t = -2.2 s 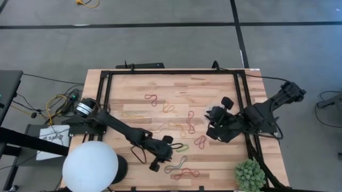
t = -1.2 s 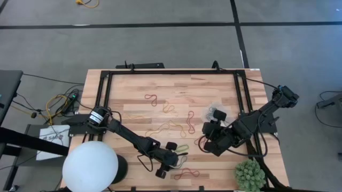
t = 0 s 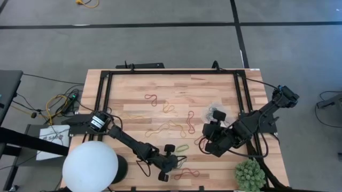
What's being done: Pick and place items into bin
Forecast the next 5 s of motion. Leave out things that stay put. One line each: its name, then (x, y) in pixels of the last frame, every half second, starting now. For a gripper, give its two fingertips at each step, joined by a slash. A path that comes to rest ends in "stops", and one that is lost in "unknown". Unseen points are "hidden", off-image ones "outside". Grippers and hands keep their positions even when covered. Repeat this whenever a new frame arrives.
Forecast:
dark green rubber band: (176, 165) (193, 137) (213, 114) stops
robot's left gripper: (174, 168)/(174, 168) (192, 139)/(192, 139) (211, 112)/(211, 112) (212, 111)/(212, 111) (213, 108)/(213, 108) (209, 109)/(209, 109) (208, 111)/(208, 116) (191, 92)/(191, 98) (165, 96)/(165, 101) stops
robot's right gripper: (203, 130)/(204, 127) (214, 126)/(215, 123) (224, 126)/(224, 123) (222, 123)/(222, 120) (221, 124)/(222, 121) (221, 124)/(222, 121) (221, 123)/(221, 119) (215, 120)/(216, 114) (201, 138)/(201, 131) (203, 139)/(204, 133) (204, 140)/(204, 134)

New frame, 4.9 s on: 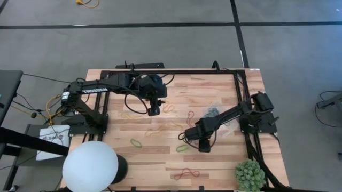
twisted red rubber band: (200, 142) (208, 135) (216, 128) (220, 124) (219, 123) hidden (219, 123) stops
robot's left gripper: (164, 97)/(165, 102) (164, 97)/(164, 102) (164, 97)/(164, 102) (164, 97)/(164, 102) (165, 97)/(165, 102) (164, 92)/(164, 97) (137, 78)/(139, 83) (159, 92)/(160, 97) (160, 95)/(162, 98) (154, 95)/(158, 97) (154, 97)/(157, 99)
robot's right gripper: (204, 141)/(204, 135) (205, 140)/(204, 139) (212, 133)/(212, 133) (223, 121)/(223, 121) (221, 120)/(221, 119) (217, 122)/(218, 120) (219, 110)/(219, 108) (216, 116)/(215, 114) (212, 117)/(212, 115) stops

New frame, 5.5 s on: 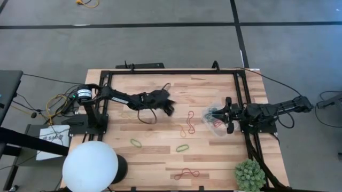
red rubber band: (177, 104) (210, 118) (219, 121) stops
red rubber band: (191, 122) (191, 122) (191, 122) (191, 122) (191, 122) (191, 122) (191, 122) (191, 122) hidden hidden (213, 124)
robot's left gripper: (176, 102)/(176, 102) (207, 118)/(207, 118) (219, 120)/(219, 120) (216, 116)/(216, 118) (205, 117)/(205, 122) (168, 90)/(169, 95) (183, 116)/(183, 120) (190, 129)/(190, 133) (192, 132)/(192, 136) (193, 132)/(193, 132) (214, 128)/(214, 128)
robot's right gripper: (212, 115)/(212, 113) (214, 102)/(215, 100) (214, 105)/(214, 103) (214, 105)/(214, 103) (214, 105)/(214, 104) (214, 112)/(214, 109) (214, 112)/(214, 110) (214, 112)/(214, 110) (214, 112)/(214, 110) (214, 112)/(214, 110) (215, 109)/(215, 107)

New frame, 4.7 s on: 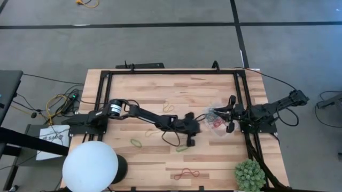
robot's left gripper: (201, 132)/(201, 132) (214, 124)/(214, 124) (221, 120)/(221, 120) (221, 113)/(221, 113) (221, 117)/(221, 117) (218, 123)/(218, 123) (210, 120)/(210, 123) (181, 107)/(181, 112) (160, 111)/(160, 115) (159, 118)/(160, 121) (160, 120)/(160, 123)
robot's right gripper: (214, 112)/(214, 110) (215, 109)/(215, 107) (215, 108)/(215, 106) (215, 108)/(215, 106) (215, 109)/(215, 107) (215, 109)/(215, 107) (215, 109)/(215, 107) (214, 110)/(214, 108) (217, 120)/(217, 117) (199, 141)/(198, 138) (193, 164)/(193, 162)

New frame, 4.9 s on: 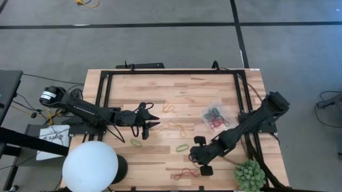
red rubber band: (186, 174) (186, 174) (186, 174) (186, 174) (186, 174) (186, 174) (191, 168) (198, 158) (205, 148) (213, 138) (220, 129)
robot's left gripper: (160, 119)/(160, 123) (159, 123)/(160, 127) (159, 128)/(159, 131) (159, 129)/(158, 133) (158, 129)/(158, 133) (158, 129)/(158, 133) (158, 129)/(158, 133) (158, 129)/(158, 133) (158, 129)/(158, 133) (158, 129)/(157, 133) (157, 132)/(157, 136)
robot's right gripper: (193, 162)/(193, 159) (192, 172)/(191, 170) (193, 172)/(193, 170) (193, 173)/(194, 170) (192, 174)/(192, 171) (190, 175)/(192, 170) (189, 172)/(191, 167) (188, 171)/(188, 171) (201, 141)/(201, 141) (220, 127)/(220, 127) (226, 120)/(226, 120)

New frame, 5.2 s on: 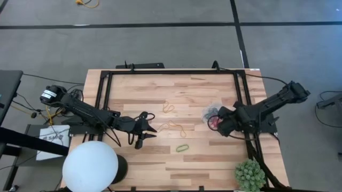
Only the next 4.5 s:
yellow rubber band: (178, 129) (178, 129) (178, 129) (178, 129) (178, 129) (178, 129) (179, 127) (195, 124) (215, 127) (213, 135)
robot's right gripper: (226, 118)/(226, 118) (220, 118)/(222, 114) (187, 123)/(188, 118) (178, 122)/(179, 118) (178, 127)/(179, 123) (179, 129)/(180, 125) (179, 125)/(179, 125) (202, 119)/(202, 119) (226, 121)/(226, 121) (226, 130)/(226, 129)

